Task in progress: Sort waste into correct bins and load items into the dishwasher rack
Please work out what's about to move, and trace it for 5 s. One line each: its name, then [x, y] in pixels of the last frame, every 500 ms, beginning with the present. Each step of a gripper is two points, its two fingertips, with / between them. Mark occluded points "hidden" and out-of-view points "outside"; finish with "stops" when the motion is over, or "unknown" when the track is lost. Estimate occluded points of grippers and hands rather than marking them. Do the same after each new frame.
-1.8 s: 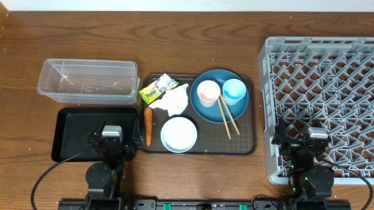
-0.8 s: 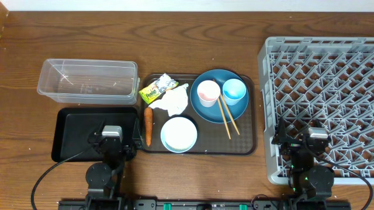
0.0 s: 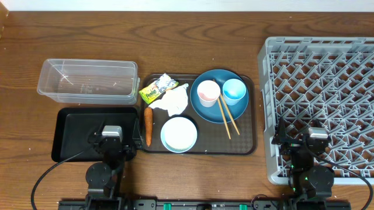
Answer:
robot's left gripper: [104, 119]/[136, 121] [104, 119]/[136, 121] [104, 119]/[136, 121] [104, 119]/[136, 121] [104, 119]/[136, 121] [103, 120]/[135, 120] [104, 118]/[135, 117] [96, 109]/[127, 113] [84, 100]/[118, 96] [110, 67]/[141, 58] [127, 67]/[156, 57]

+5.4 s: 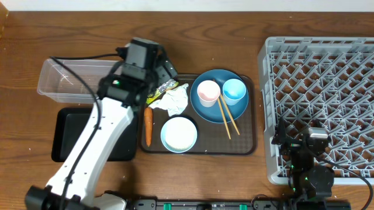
yellow-green snack wrapper: [158, 88] hidden hidden hidden hidden hidden [167, 64] [169, 67] [169, 67] [173, 66] [178, 65]
robot's left gripper: [148, 79]/[171, 64] [159, 86]/[175, 74] [162, 90]/[178, 79] [170, 89]/[178, 84] [177, 81]/[178, 81] [179, 68]/[179, 68] [166, 53]/[167, 52] [159, 60]/[180, 45] [162, 68]/[180, 55] [168, 68]/[177, 61] [176, 68]/[177, 67]

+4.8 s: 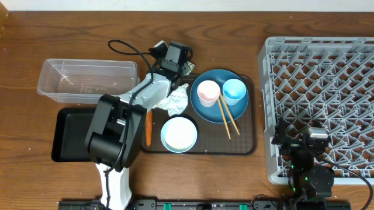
yellow-green snack wrapper: [176, 65] [180, 64] [166, 37] [129, 63] [100, 82] [98, 81] [112, 90] stops
robot's left gripper: [173, 67]/[177, 64] [176, 67]/[177, 67] [154, 49]/[154, 49] [112, 78]/[113, 77] [90, 84]/[91, 83] [91, 81]/[94, 77] [94, 83]/[102, 69] [125, 73]/[138, 61] [156, 78]/[176, 74] [162, 95]/[180, 92] [165, 102]/[179, 98]

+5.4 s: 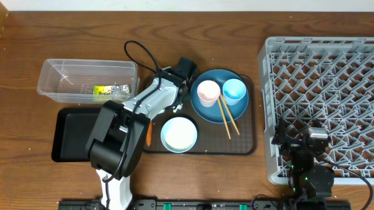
crumpled white napkin: [172, 99] hidden hidden hidden [105, 89] hidden hidden [106, 89] stops
robot's left gripper: [173, 98]/[174, 98] [167, 76]/[167, 75] [118, 79]/[119, 78] [92, 82]/[95, 78] [88, 86]/[99, 72] [107, 77]/[119, 63] [133, 93]/[146, 81] [152, 106]/[169, 100] [152, 118]/[166, 115] [153, 115]/[166, 114] [152, 120]/[164, 120]

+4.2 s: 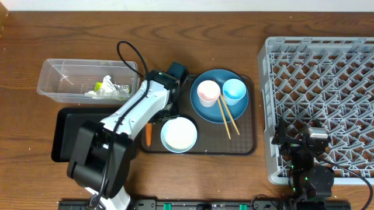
orange carrot: [148, 126] [148, 126] [148, 126] [145, 126] [148, 126] [152, 125] [155, 123] [141, 117] [109, 142] [102, 149] [102, 152]
robot's left gripper: [154, 118]/[166, 116] [152, 116]/[165, 115] [150, 120]/[162, 120] [143, 118]/[156, 117] [144, 123]/[157, 122] [151, 120]/[159, 119] [153, 118]/[159, 117] [135, 109]/[142, 107] [100, 136]/[105, 130] [90, 151]/[92, 144] [88, 158]/[91, 139]

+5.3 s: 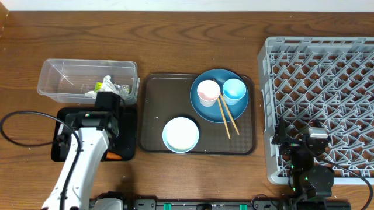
robot's left gripper: [87, 154]/[93, 136] [119, 108]/[129, 93] [152, 115]/[173, 100] [160, 120]/[175, 114] [163, 121]/[175, 116] [166, 124]/[174, 122] [163, 132]/[173, 129] [164, 133]/[175, 130] [167, 133]/[176, 131] [165, 130]/[176, 128] [160, 135]/[172, 133]

